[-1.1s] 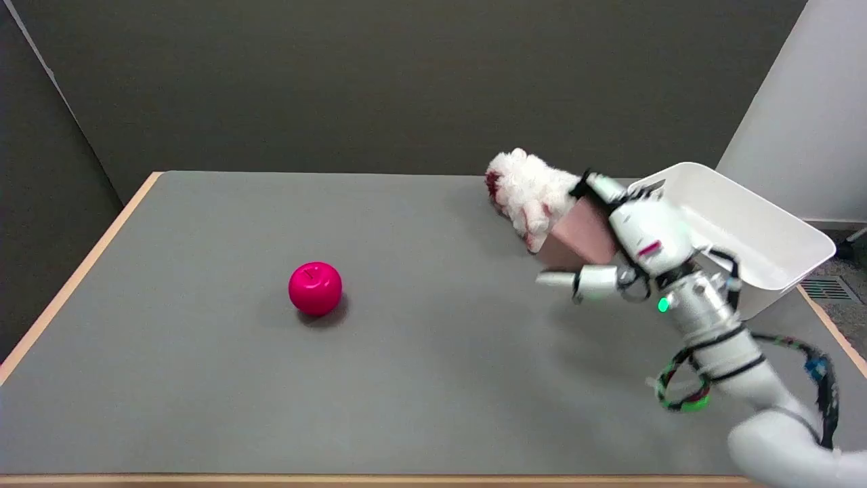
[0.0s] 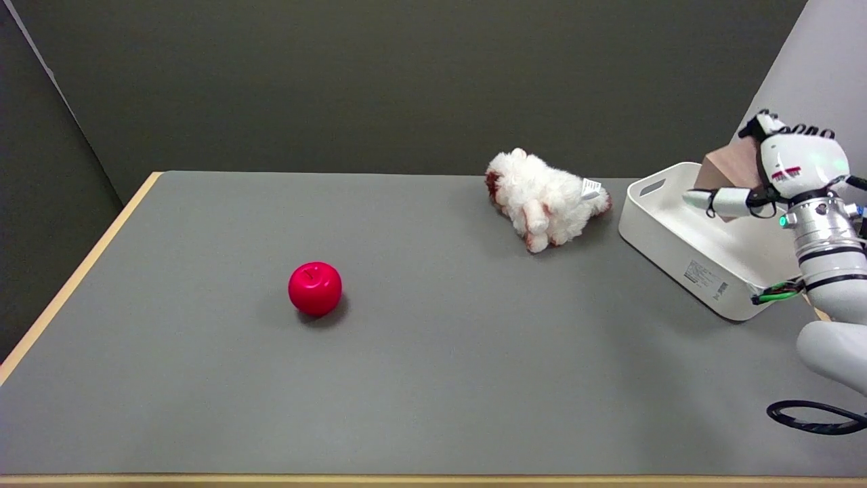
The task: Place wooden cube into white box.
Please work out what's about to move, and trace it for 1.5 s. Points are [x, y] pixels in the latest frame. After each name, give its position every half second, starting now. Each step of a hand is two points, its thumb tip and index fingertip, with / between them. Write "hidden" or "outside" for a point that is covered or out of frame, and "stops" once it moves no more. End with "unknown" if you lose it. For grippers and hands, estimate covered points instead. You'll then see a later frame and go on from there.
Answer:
brown wooden cube: [732, 180] [733, 221] [710, 226] [702, 239]
white robot hand: [684, 197]/[741, 134] [687, 229]/[742, 180] [675, 210]/[722, 157] [643, 169]/[696, 104]

